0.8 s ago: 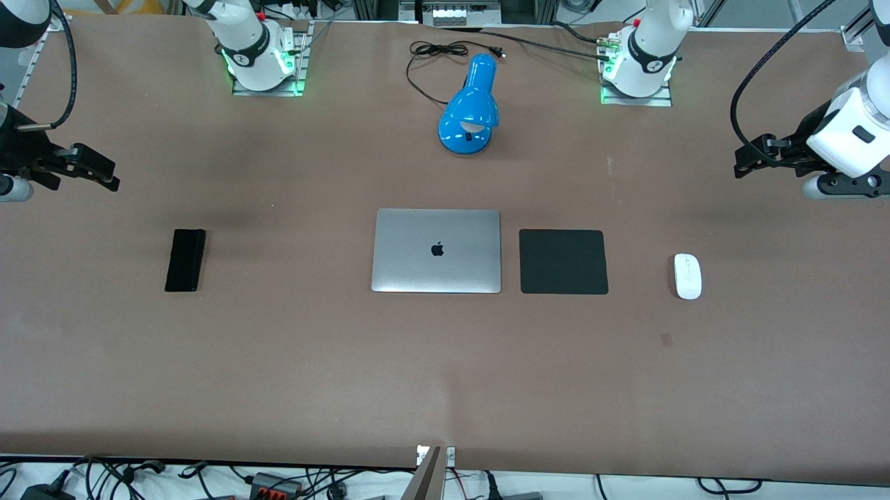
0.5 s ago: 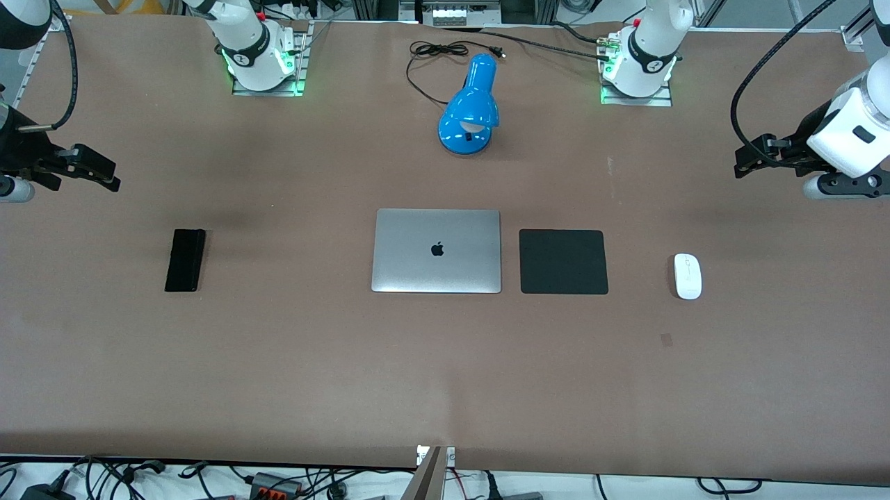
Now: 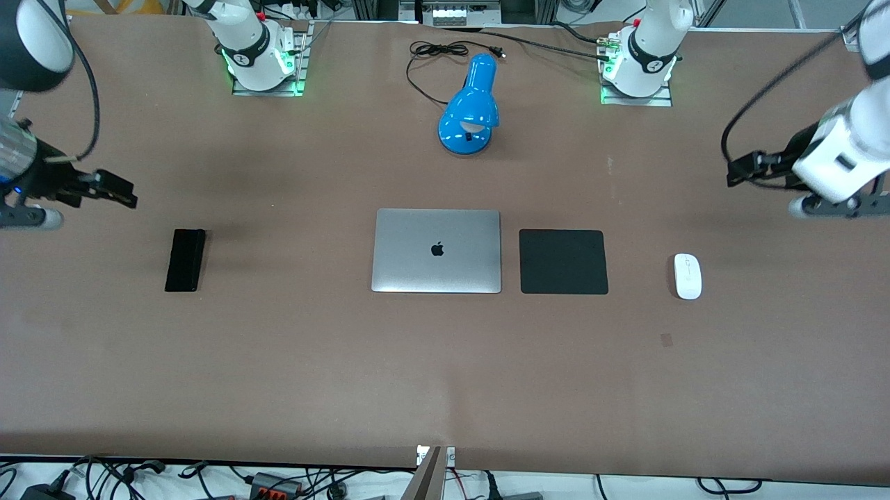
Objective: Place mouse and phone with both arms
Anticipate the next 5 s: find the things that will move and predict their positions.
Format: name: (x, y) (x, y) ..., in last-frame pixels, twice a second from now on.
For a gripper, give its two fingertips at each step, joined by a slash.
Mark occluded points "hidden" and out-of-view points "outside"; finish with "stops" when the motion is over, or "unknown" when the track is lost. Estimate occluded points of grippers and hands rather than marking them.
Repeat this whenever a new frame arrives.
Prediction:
black phone: (185, 260) (185, 260) (185, 260) (185, 260) (185, 260) (185, 260) (186, 260) (191, 263) (239, 263) (308, 256) (332, 252)
white computer mouse: (687, 276) (687, 276) (687, 276) (687, 276) (687, 276) (688, 278) (654, 269) (630, 261) hidden hidden (573, 264)
robot's left gripper: (730, 181)/(784, 180) (728, 249)/(772, 248) (687, 275)/(725, 277) (672, 272)/(708, 276) (672, 271)/(705, 275) (674, 273)/(697, 276) (677, 260)/(704, 264) (590, 258)/(615, 260) (566, 261)/(590, 261) (558, 260)/(582, 259) (576, 256)/(617, 254)
robot's right gripper: (81, 203)/(132, 203) (114, 240)/(160, 241) (152, 263)/(190, 265) (159, 260)/(195, 263) (167, 257)/(201, 260) (170, 254)/(204, 257) (174, 254)/(203, 257) (175, 255)/(203, 257) (215, 262)/(247, 262) (298, 249)/(328, 250) (316, 248)/(345, 247)

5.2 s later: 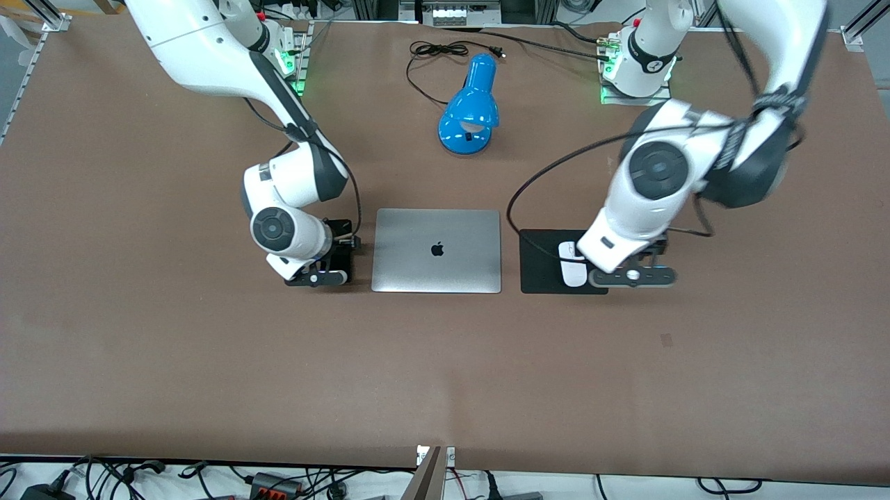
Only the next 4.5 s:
robot's left gripper: (589, 257)/(636, 256) (667, 234)/(720, 234) (717, 206)/(771, 202) (727, 185)/(781, 187) (728, 186)/(781, 186) stops
robot's right gripper: (322, 247)/(351, 245) (333, 244)/(361, 243) (314, 251)/(352, 251) (221, 255)/(269, 258) (106, 260)/(157, 265) (46, 250)/(99, 253) (49, 225)/(104, 227) (66, 197)/(118, 198) stops

